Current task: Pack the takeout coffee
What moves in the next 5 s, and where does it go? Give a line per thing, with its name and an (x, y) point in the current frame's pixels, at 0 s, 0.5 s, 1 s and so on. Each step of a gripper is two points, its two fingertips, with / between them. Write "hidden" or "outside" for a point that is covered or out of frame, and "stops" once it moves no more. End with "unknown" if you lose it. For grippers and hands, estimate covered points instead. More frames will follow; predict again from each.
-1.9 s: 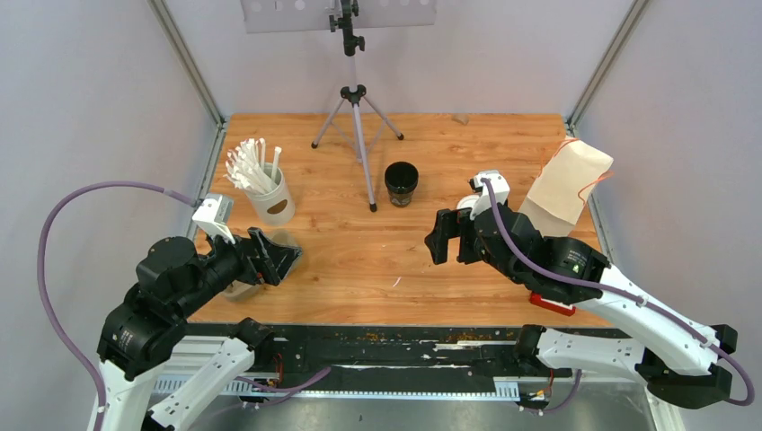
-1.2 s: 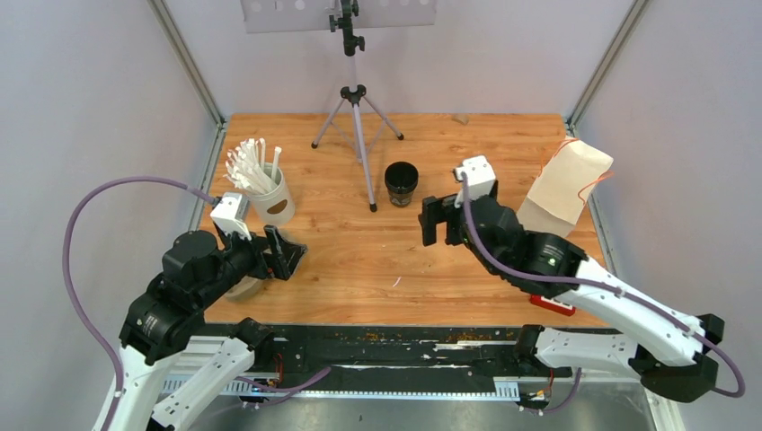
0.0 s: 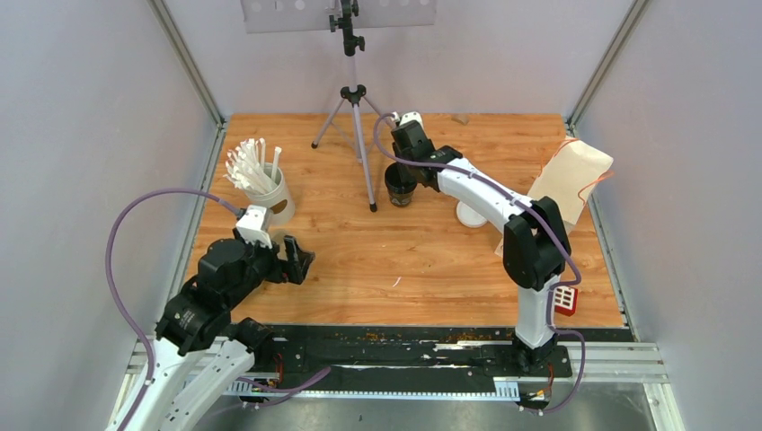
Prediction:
black cup stack: (401, 185) (401, 185) (401, 184) (398, 183) (400, 182) (406, 183) (426, 183) (436, 190) stops
translucent dark cup: (401, 182) (401, 182) (401, 182) (398, 181) (399, 180) (405, 182) (423, 181) (432, 190) stops
robot's right gripper: (408, 171)/(419, 168) (411, 171)/(418, 169) (413, 172)/(418, 170) (416, 168)/(417, 168) (415, 167)/(416, 167) (419, 168)/(420, 167) (430, 165)/(430, 164) (440, 167)/(441, 167) (414, 171)/(440, 163) (415, 190)/(440, 173) (427, 184)/(438, 176)

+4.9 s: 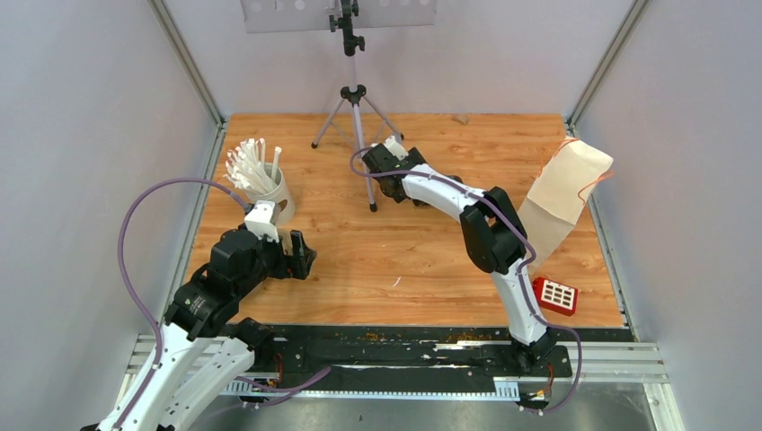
black cup stack: (438, 192) (422, 187) (410, 190) (400, 196) (402, 200) stops
translucent dark cup: (433, 193) (418, 186) (408, 188) (400, 194) (402, 197) stops
robot's left gripper: (282, 247)/(315, 252) (282, 247)/(315, 252) (282, 247)/(315, 252) (300, 238)/(328, 241) (355, 187)/(377, 187) (376, 188)/(394, 188) (383, 187)/(393, 187) (392, 184)/(392, 184) stops
robot's right gripper: (426, 185)/(439, 175) (438, 173)/(440, 173) (420, 179)/(422, 178) (416, 186)/(418, 186) (413, 190)/(418, 189) (414, 191)/(421, 189) (421, 189)/(429, 187) (425, 188)/(433, 186) stops

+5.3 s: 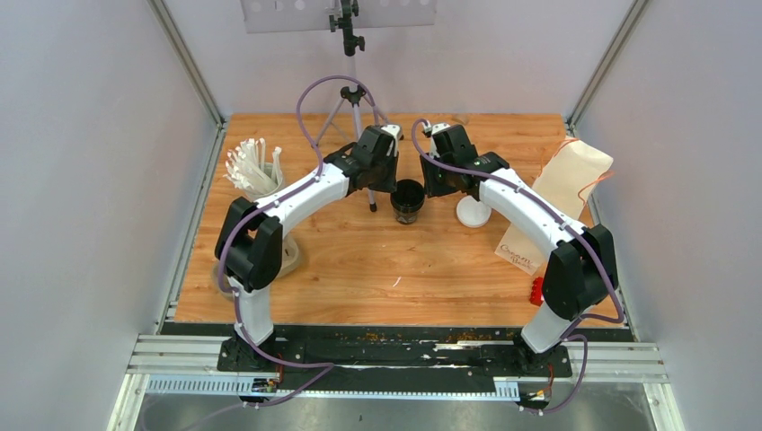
translucent dark cup: (407, 199) (408, 198) (410, 192) (410, 189) (408, 179) (400, 182) (388, 245) (385, 264) stops
robot's left gripper: (393, 186)/(395, 186) (395, 187)/(395, 187) (402, 176)/(402, 176) (402, 177)/(402, 177) (401, 160)/(401, 160) (387, 160)/(387, 160) (371, 240)/(371, 240) (376, 252)/(377, 252) (349, 233)/(369, 242) (324, 254)/(350, 270) (321, 253)/(348, 268)
robot's right gripper: (427, 190)/(435, 188) (427, 189)/(435, 187) (428, 188)/(436, 186) (430, 184)/(439, 182) (434, 174)/(443, 171) (441, 175)/(451, 172) (445, 196)/(455, 193) (452, 202)/(462, 199) (470, 200)/(480, 198) (482, 200)/(492, 198) (481, 204)/(493, 201)

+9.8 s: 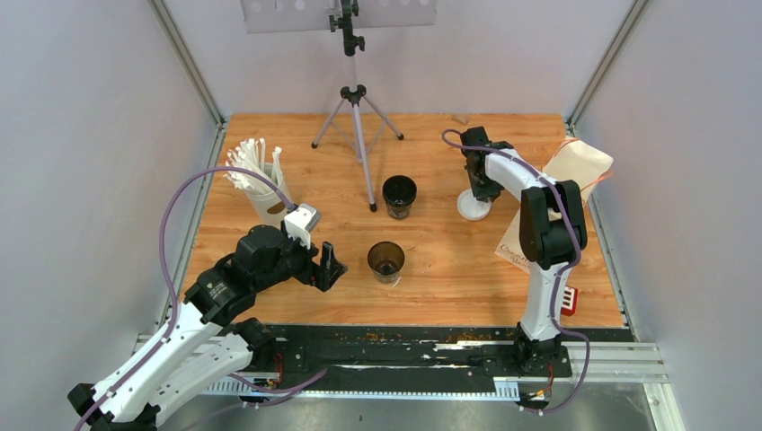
robot's right gripper: (489, 200)/(493, 199) (490, 197)/(492, 196) (490, 194)/(492, 194) (491, 194)/(492, 193) (488, 192)/(489, 191) (485, 191)/(487, 190) (484, 189)/(486, 189) stops

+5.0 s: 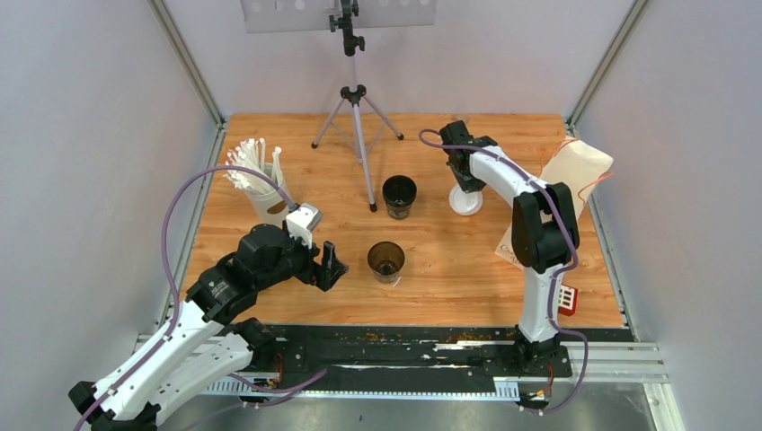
white cup lid: (466, 199) (464, 196) (463, 184) (427, 185) (384, 224) (371, 233) (367, 231) (367, 234) (369, 243) (370, 248) (369, 250)
robot's left gripper: (321, 252)/(347, 267) (322, 252)/(347, 267) (322, 252)/(348, 267) (330, 232)/(356, 242) (347, 219)/(368, 223) (351, 225)/(359, 227) (349, 227)/(349, 227) (355, 227)/(355, 227) stops
robot's right gripper: (479, 188)/(480, 188) (478, 186)/(479, 185) (478, 174)/(479, 174) (447, 176)/(448, 176) (395, 221)/(396, 221) (389, 223)/(390, 222) (384, 223)/(385, 223) (388, 210)/(414, 196) (373, 238)/(388, 227) (369, 245)/(375, 239) (365, 247)/(373, 244)

